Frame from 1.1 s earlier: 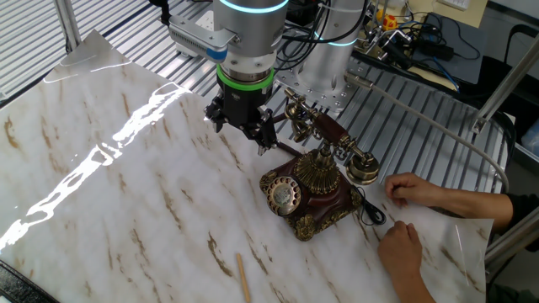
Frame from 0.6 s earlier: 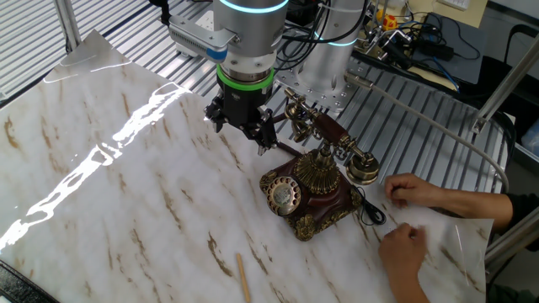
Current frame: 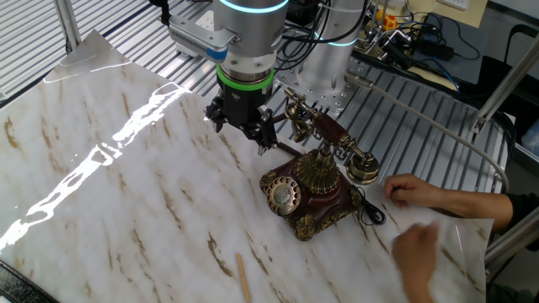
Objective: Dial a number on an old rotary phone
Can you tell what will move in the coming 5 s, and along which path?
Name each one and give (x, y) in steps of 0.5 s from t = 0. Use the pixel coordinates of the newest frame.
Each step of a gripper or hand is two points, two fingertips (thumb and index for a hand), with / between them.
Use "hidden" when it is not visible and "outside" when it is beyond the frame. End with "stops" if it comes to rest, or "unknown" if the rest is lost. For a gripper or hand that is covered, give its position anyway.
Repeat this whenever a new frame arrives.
hand on the left: (435, 224)/(419, 225) (434, 228)/(418, 227) (432, 231)/(416, 229) (430, 235)/(414, 231) (429, 239)/(412, 233) stops
gripper: (260, 151)/(218, 129) (260, 152)/(222, 130) (253, 151)/(235, 136) (247, 149)/(244, 146) (247, 148)/(244, 145) (246, 149)/(243, 147) (246, 149)/(243, 146) (245, 149)/(243, 147) (227, 174)/(227, 174) (233, 189)/(233, 189) (231, 189)/(231, 189)

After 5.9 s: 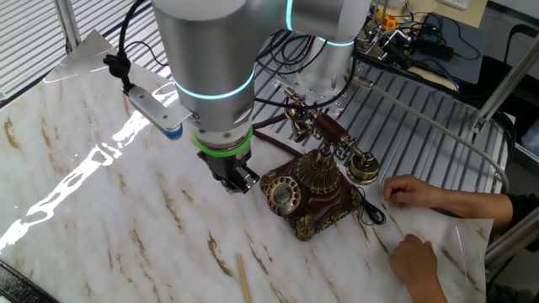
wooden stick: (243, 279) (243, 279) (243, 279) (243, 279) (243, 279) (244, 277) (244, 274) (245, 270) (240, 264) (227, 253) (216, 244)
hand on the left: (428, 242)/(411, 235) (428, 242)/(411, 235) (428, 242)/(411, 235) (428, 242)/(411, 235) (428, 242)/(411, 235) (401, 247)/(386, 241) (336, 259)/(323, 258) (270, 272)/(259, 274) (254, 277)/(244, 280) (282, 277)/(268, 278) (304, 278)/(288, 277)
gripper: (231, 190)/(231, 190) (231, 189)/(231, 189) (231, 190)/(231, 190) (231, 189)/(231, 189) (233, 198)/(233, 198) (233, 213)/(233, 213) (232, 217)/(232, 217) (230, 215)/(230, 215) (229, 216)/(229, 216) (228, 215)/(228, 215) (231, 217)/(217, 207)

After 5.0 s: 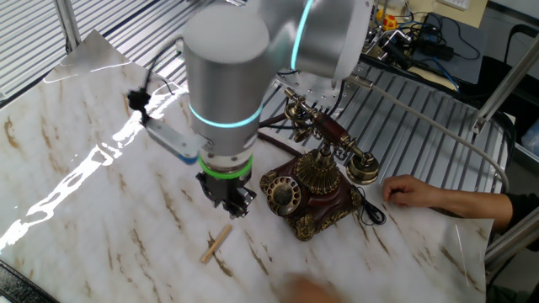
hand on the left: (304, 278)/(288, 277) (323, 261)/(308, 257) (332, 235)/(315, 234) (409, 253)/(397, 252) (419, 244)/(409, 246) (421, 243)/(412, 246) stops
gripper: (232, 214)/(221, 206) (231, 232)/(216, 222) (227, 249)/(212, 238) (224, 252)/(210, 241) (220, 253)/(206, 242) (219, 254)/(205, 244) (219, 255)/(204, 246) (215, 253)/(207, 248) stops

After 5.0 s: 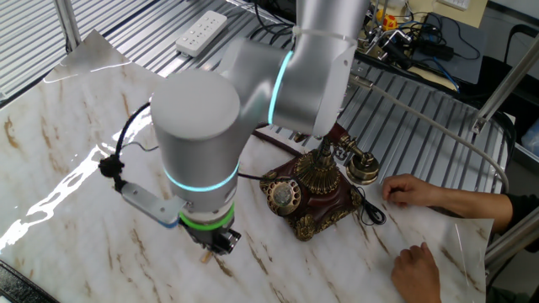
wooden stick: (216, 244) (216, 244) (216, 244) (216, 244) (216, 244) (216, 244) (216, 244) (217, 242) (215, 230) (222, 213) (231, 201)
gripper: (214, 251)/(207, 246) (215, 250)/(207, 245) (215, 251)/(207, 246) (215, 249)/(208, 244) (215, 252)/(208, 247) (215, 253)/(208, 248) (216, 251)/(208, 247) (213, 248)/(211, 247) (210, 235)/(207, 234) (215, 219)/(212, 217) (227, 200)/(224, 198)

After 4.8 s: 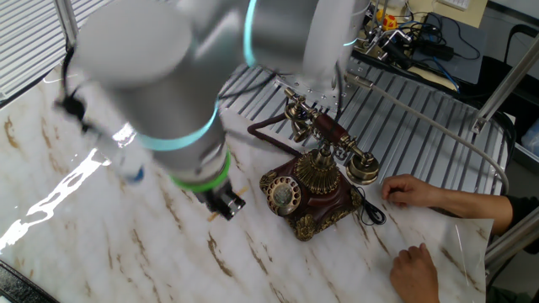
wooden stick: (227, 205) (238, 196) (247, 191) (257, 190) (264, 189) (269, 190) (274, 191) stops
hand on the right: (389, 198)/(385, 199) (388, 197)/(384, 197) (387, 195)/(380, 188) (372, 192)/(362, 171) (342, 192)/(334, 155) stops
gripper: (221, 211)/(219, 209) (231, 200)/(228, 198) (241, 191)/(239, 189) (248, 194)/(246, 192) (257, 195)/(255, 192) (264, 198)/(262, 196) (267, 196)/(265, 194) (268, 195)/(266, 192) stops

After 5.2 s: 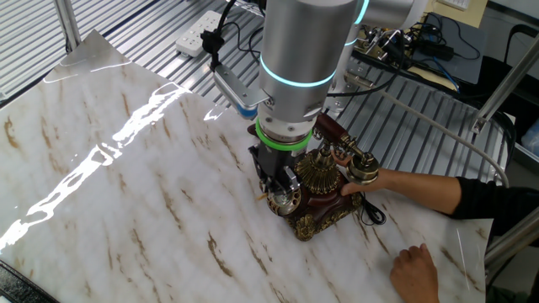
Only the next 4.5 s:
wooden stick: (277, 189) (277, 189) (277, 189) (278, 189) (279, 189) (280, 189) (281, 190) (283, 193) (282, 198) (282, 202)
hand on the left: (423, 244)/(414, 247) (423, 244)/(414, 247) (423, 244)/(414, 247) (423, 244)/(413, 247) (423, 243)/(413, 247) (423, 243)/(413, 247) (422, 244)/(411, 247) (426, 250)/(414, 253) (443, 278)/(432, 280) outside
gripper: (271, 194)/(269, 191) (270, 196)/(268, 193) (270, 195)/(268, 193) (271, 195)/(269, 192) (274, 194)/(272, 191) (275, 193)/(273, 191) (276, 194)/(274, 192) (279, 199)/(277, 196) (280, 202)/(278, 200) (279, 206)/(278, 203)

